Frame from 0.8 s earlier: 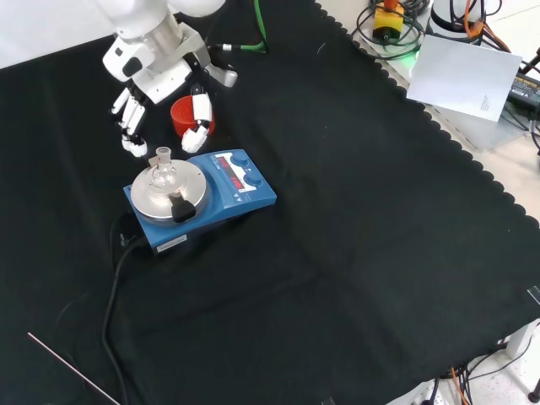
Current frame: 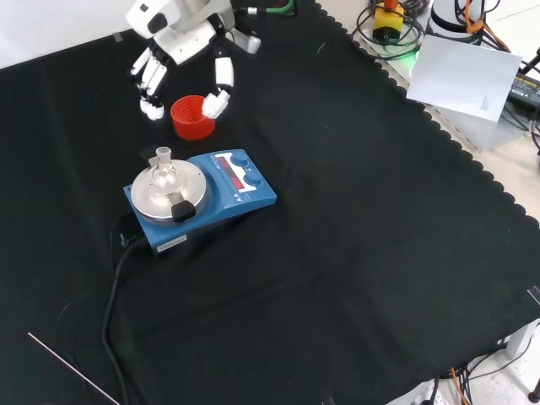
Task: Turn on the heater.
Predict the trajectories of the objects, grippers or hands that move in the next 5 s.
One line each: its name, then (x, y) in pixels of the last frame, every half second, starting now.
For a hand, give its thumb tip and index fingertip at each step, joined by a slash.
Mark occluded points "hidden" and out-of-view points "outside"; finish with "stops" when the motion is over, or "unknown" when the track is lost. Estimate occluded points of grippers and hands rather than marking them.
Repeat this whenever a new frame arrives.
white robot hand: (209, 115)/(157, 116) (230, 98)/(190, 104) (249, 85)/(220, 97) (259, 93)/(227, 113) (268, 101)/(234, 127) (277, 111)/(243, 141) (283, 122)/(250, 154) (287, 130)/(255, 164) (288, 134)/(257, 169) stops

